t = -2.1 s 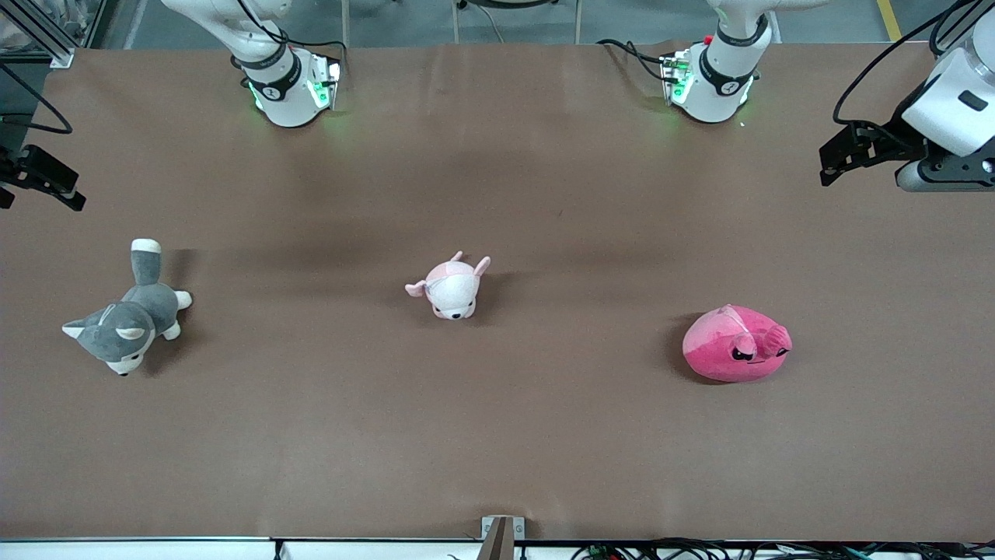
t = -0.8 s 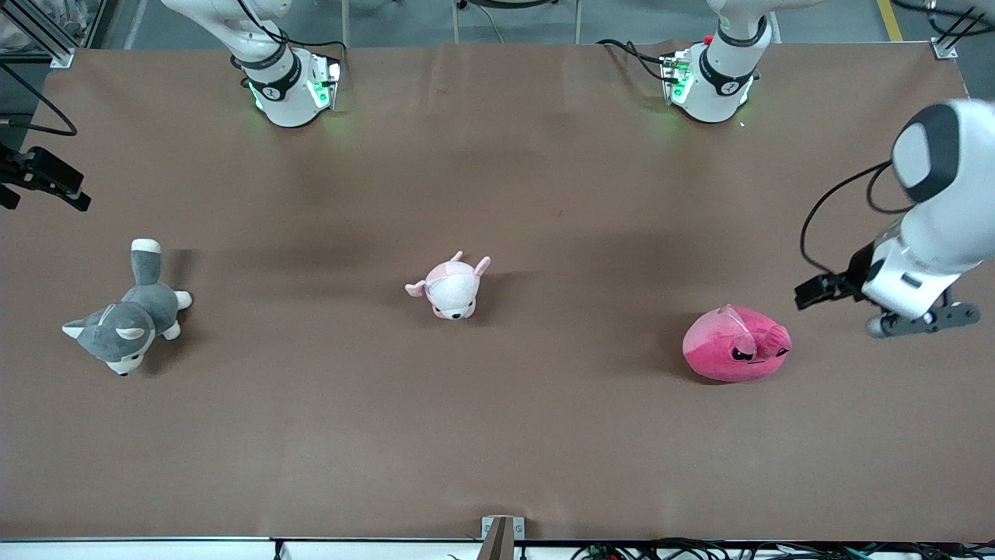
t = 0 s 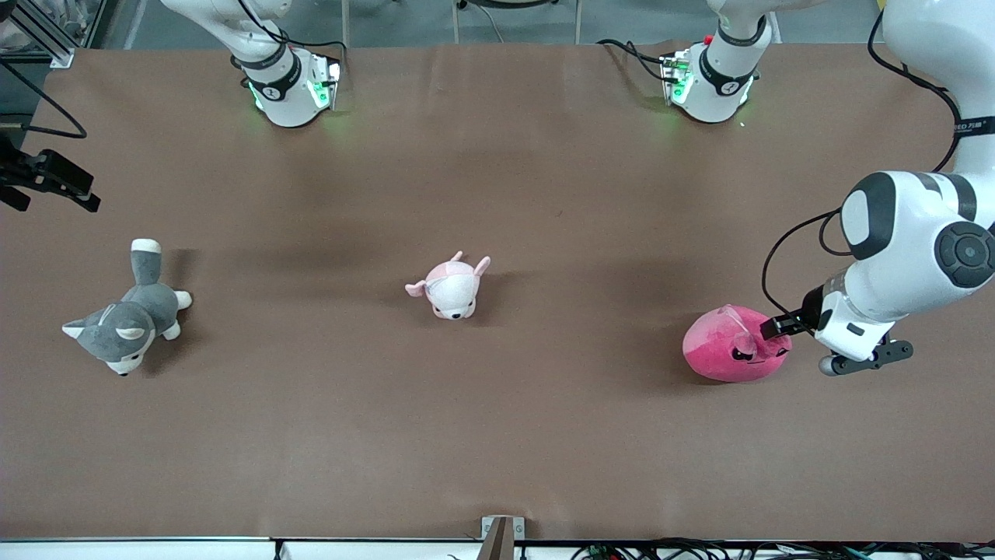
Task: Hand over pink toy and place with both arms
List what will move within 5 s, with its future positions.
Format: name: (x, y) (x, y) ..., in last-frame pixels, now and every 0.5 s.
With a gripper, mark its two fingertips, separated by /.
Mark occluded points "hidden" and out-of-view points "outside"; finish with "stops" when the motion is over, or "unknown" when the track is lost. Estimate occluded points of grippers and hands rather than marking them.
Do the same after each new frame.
bright pink round plush toy: (737, 344) (732, 347) (729, 356) (639, 287) (533, 246) (424, 211) (410, 206) (398, 203) (403, 210) stops
robot's left gripper: (765, 335)/(797, 327) (759, 346)/(771, 342) (749, 347)/(752, 346) (661, 266)/(666, 266) (516, 184)/(521, 184) (423, 175)/(428, 175) (398, 166)/(403, 166) stops
robot's right gripper: (27, 204)/(93, 206) (37, 205)/(102, 206) (69, 210)/(123, 207) (131, 221)/(171, 212) (211, 216)/(237, 212) (259, 204)/(282, 198) (314, 196)/(340, 187) (329, 188)/(355, 179) (332, 186)/(357, 178) (343, 189)/(369, 182) (358, 189)/(363, 188)

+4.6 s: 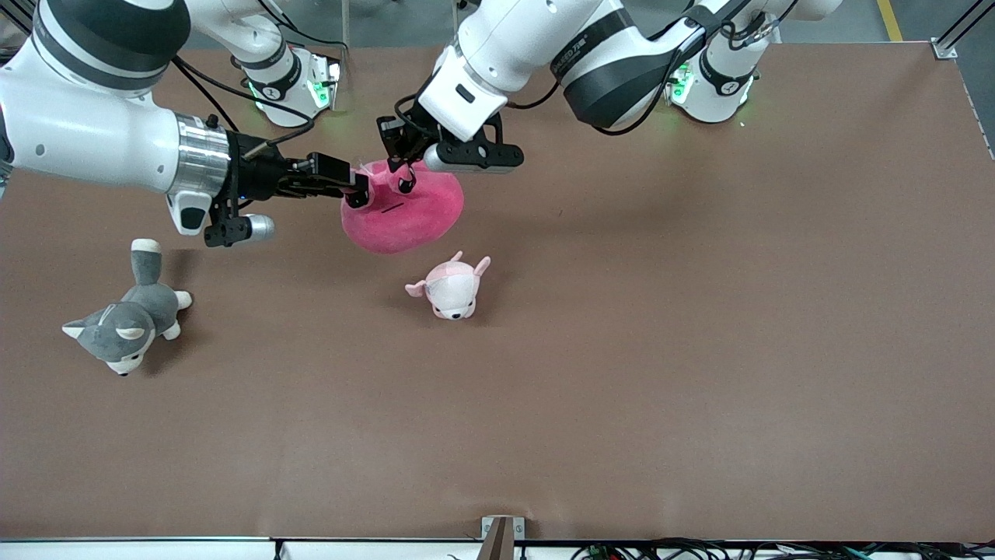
bright pink round plush toy: (401, 208) (404, 209) (399, 214) (384, 224) (302, 277) (284, 301) (278, 312) (282, 308) (280, 310) stops
robot's left gripper: (391, 167)/(395, 167) (391, 168)/(396, 168) (391, 182)/(416, 181) (517, 271)/(571, 260) (722, 300)/(783, 284) (852, 242)/(928, 238) (841, 174)/(911, 171) (830, 172)/(898, 171) (821, 173)/(889, 173) stops
robot's right gripper: (345, 190)/(368, 183) (358, 189)/(362, 188) (359, 189)/(362, 188) (345, 198)/(349, 197) (271, 253)/(274, 253) (251, 287)/(253, 288) (238, 304)/(239, 305) (248, 299)/(250, 300) (251, 302)/(253, 303) (219, 315)/(231, 323) (107, 296)/(149, 296)

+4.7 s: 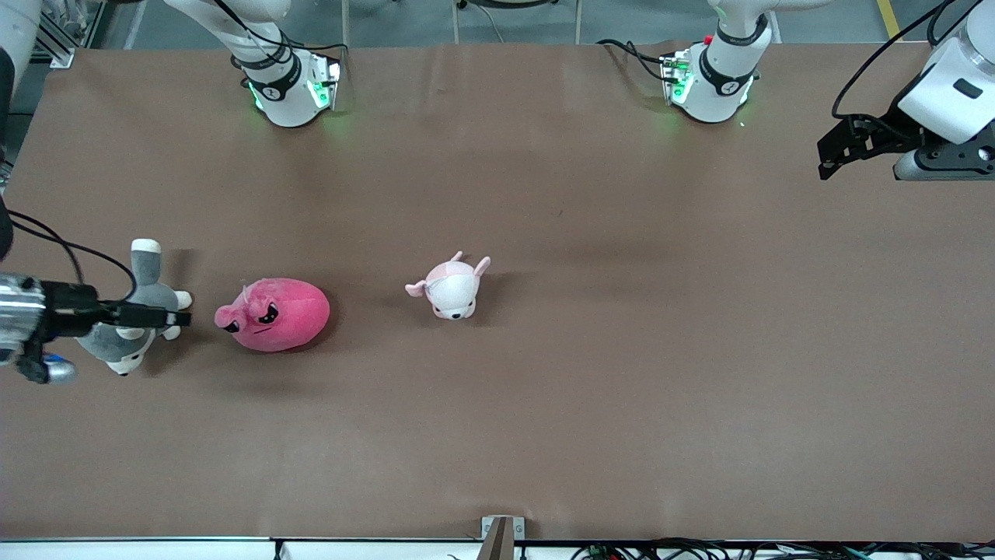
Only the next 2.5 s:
robot's right gripper: (166, 313)/(191, 319) (61, 275)/(119, 274) outside/(67, 260) outside/(49, 249) outside/(57, 225) (13, 196)/(80, 200)

